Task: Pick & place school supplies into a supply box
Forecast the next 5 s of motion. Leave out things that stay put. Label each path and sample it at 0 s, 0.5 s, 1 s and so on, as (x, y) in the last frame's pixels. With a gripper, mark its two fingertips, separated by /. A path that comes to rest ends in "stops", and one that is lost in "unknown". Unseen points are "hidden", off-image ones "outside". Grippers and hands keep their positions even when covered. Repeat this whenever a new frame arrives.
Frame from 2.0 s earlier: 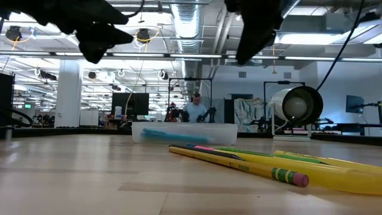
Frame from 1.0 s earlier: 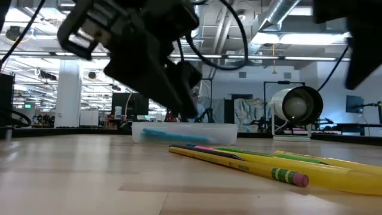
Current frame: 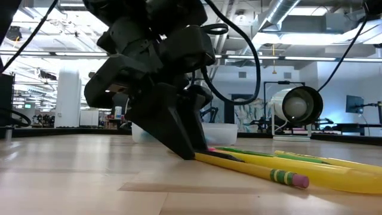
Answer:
yellow pencil with eraser: (239, 166) (207, 154) (191, 153) (138, 150) (56, 151) (23, 165) (2, 179) (5, 179) (3, 181) stops
black pen: (208, 153) (182, 149) (168, 148) (116, 145) (40, 144) (27, 148) stops
yellow pen with blue tip: (289, 168) (254, 153) (251, 153) stops
yellow highlighter: (340, 164) (363, 158) stops
pink pencil: (281, 164) (270, 153) stops
green pen: (272, 157) (278, 150) stops
robot's left gripper: (195, 165)/(181, 170) (162, 175)/(157, 177) (155, 178)/(149, 179) (87, 149)/(80, 150) (74, 130)/(67, 130) (88, 103)/(77, 101) (93, 71)/(72, 57) (55, 105)/(31, 100) (33, 133)/(3, 132) (43, 134)/(16, 134) (39, 145)/(11, 146)
robot's right gripper: outside outside outside outside (362, 83)/(366, 85) (358, 82)/(362, 84) (354, 83)/(358, 85) (347, 82)/(351, 84) (331, 85)/(335, 87) (310, 88)/(314, 89) (308, 89)/(313, 90)

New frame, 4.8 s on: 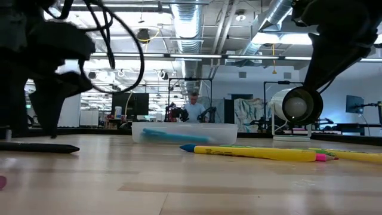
black pen: (27, 148) (27, 148) (27, 148) (25, 148) (27, 146) (39, 142) (77, 118) (138, 96) (177, 96) (178, 109) (178, 114)
robot's left gripper: (48, 134)/(21, 134) (40, 145)/(13, 147) (25, 155)/outside (8, 160)/outside (9, 157)/(2, 157) (28, 149)/(24, 149) (58, 126)/(56, 126) (135, 99)/(135, 99) (178, 100)/(179, 100) (176, 110)/(176, 111) (174, 111)/(174, 113)
robot's right gripper: (307, 89)/(312, 90) (309, 90)/(314, 91) (308, 89)/(313, 91) (308, 89)/(312, 90) (308, 89)/(312, 90) (308, 89)/(312, 90) (308, 89)/(312, 91) (308, 89)/(312, 91) (304, 89)/(309, 91) (302, 89)/(307, 90) (297, 88)/(303, 90)

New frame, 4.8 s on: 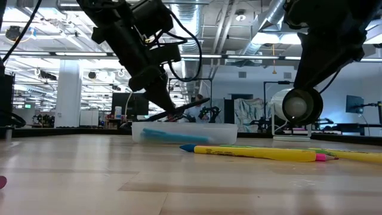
black pen: (178, 109) (178, 121) (178, 133) (178, 138) stops
robot's left gripper: (175, 111)/(175, 112) (175, 111)/(175, 112) (174, 110)/(174, 110) (172, 90)/(169, 89) stops
robot's right gripper: (298, 89)/(303, 91) (296, 88)/(301, 90) (296, 88)/(301, 90) (321, 84)/(325, 89) (374, 106)/(381, 113) (366, 138)/(376, 142) (380, 166)/outside (380, 168)/outside stops

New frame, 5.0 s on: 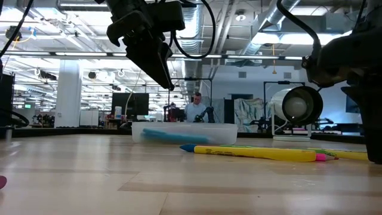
yellow highlighter: (360, 156) (360, 156) (360, 155) (353, 141) (342, 118) (312, 99) (243, 90) (198, 85) (193, 91) (194, 108) (191, 125)
robot's left gripper: (170, 88)/(168, 87) (171, 88)/(168, 87) (172, 87)/(169, 86) (172, 87)/(169, 86) (168, 65)/(165, 62) (148, 31)/(142, 25) (119, 28)/(113, 19) (100, 23)/(94, 12) (99, 22)/(95, 12) (100, 25)/(95, 16) (99, 28)/(95, 19)
robot's right gripper: outside outside (380, 163)/(381, 163) (374, 157)/(375, 157) (363, 129)/(363, 129) (305, 99)/(306, 99) (235, 91)/(236, 91) (197, 86)/(197, 86) (189, 86)/(190, 87) (187, 116)/(188, 116) (186, 117)/(189, 118)

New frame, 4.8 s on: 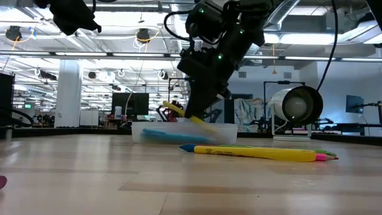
yellow pencil with eraser: (2, 183) (2, 183) (2, 183) (2, 183) (2, 183) (2, 183) (3, 182) (4, 179) (6, 177) (9, 174) (17, 166)
yellow highlighter: (191, 117) (192, 138) stops
robot's left gripper: (98, 28)/(93, 19) (99, 28)/(95, 19) (67, 32)/(56, 20) (5, 60)/outside outside outside outside outside outside outside outside
robot's right gripper: (187, 117)/(188, 117) (184, 115)/(190, 117) (187, 51)/(191, 57) (245, 60)/(244, 63) (284, 45)/(279, 49) (303, 39)/(298, 43) (299, 37)/(295, 42) (297, 37)/(294, 41) (306, 37)/(302, 41) (306, 39)/(303, 43) (303, 39)/(300, 42)

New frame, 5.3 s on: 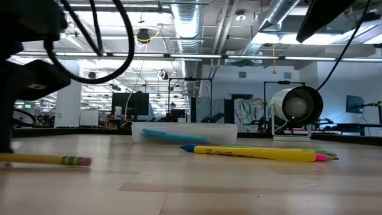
yellow pencil with eraser: (27, 159) (51, 124) (107, 106) (147, 99) (163, 105) (178, 111) (179, 137) stops
robot's left gripper: outside (40, 128)/(40, 128) (114, 104)/(114, 104) (173, 94)/(173, 94) (195, 95)/(195, 95) (193, 109)/(193, 110) (194, 112)/(195, 113) (197, 110)/(197, 108) (175, 77)/(172, 74) (153, 75)/(149, 72) (145, 86)/(141, 84)
robot's right gripper: (303, 38)/(300, 42) (303, 39)/(300, 42) (303, 38)/(300, 42) (298, 37)/(295, 40) (289, 40)/(288, 43) (283, 44)/(283, 46) (283, 44)/(283, 46) (276, 39)/(277, 43) (262, 35)/(264, 42) (276, 86)/(277, 93) (278, 111)/(278, 116)

